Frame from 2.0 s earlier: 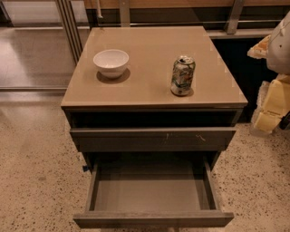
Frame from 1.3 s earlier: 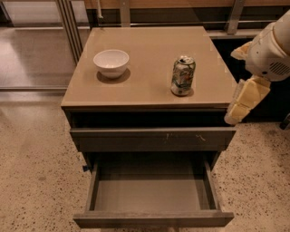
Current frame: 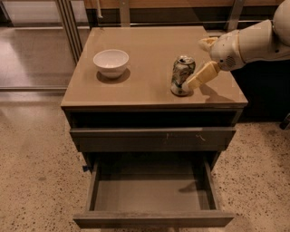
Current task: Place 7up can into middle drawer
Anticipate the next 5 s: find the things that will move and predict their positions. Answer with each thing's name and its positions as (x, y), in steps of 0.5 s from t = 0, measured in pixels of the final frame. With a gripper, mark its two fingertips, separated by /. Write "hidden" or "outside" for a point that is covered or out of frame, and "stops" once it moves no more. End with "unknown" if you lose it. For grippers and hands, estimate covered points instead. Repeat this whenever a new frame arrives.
7up can: (183, 76) (183, 76) (183, 76) (180, 77) (179, 77) (178, 77) (182, 80) (182, 92) (183, 105) (186, 127) (188, 150)
robot gripper: (184, 88)/(199, 43) (177, 90)/(190, 47) (171, 92)/(183, 53) (170, 86)/(179, 60) (170, 84)/(177, 62) (169, 85)/(174, 61) (174, 91)/(177, 61) (174, 104)/(176, 74) (174, 118)/(175, 87) (177, 140)/(177, 111) (179, 162)/(179, 136)

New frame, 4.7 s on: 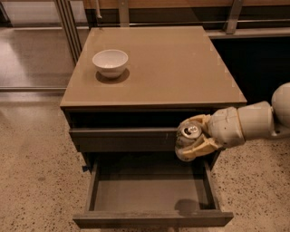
7up can: (188, 141) (188, 150) (187, 160) (182, 173) (175, 184) (174, 184) (172, 185) (167, 184) (163, 182) (161, 181) (160, 183)
robot gripper: (179, 155)/(179, 126) (180, 162)/(180, 136) (178, 172)/(179, 146) (173, 184)/(175, 160) (166, 195)/(168, 173) (165, 196)/(167, 173) (163, 196)/(165, 174) (159, 194)/(161, 173) (156, 192)/(158, 172) (154, 191)/(155, 171) (154, 192)/(154, 172)

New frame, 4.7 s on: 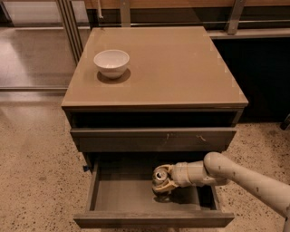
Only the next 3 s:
7up can: (160, 181) (160, 184) (159, 186) (159, 188) stops
robot gripper: (154, 190)/(155, 170) (154, 192)/(154, 172) (153, 196)/(154, 175) (153, 197)/(153, 177) (153, 198)/(153, 177) (155, 200)/(155, 174) (160, 208)/(159, 164)

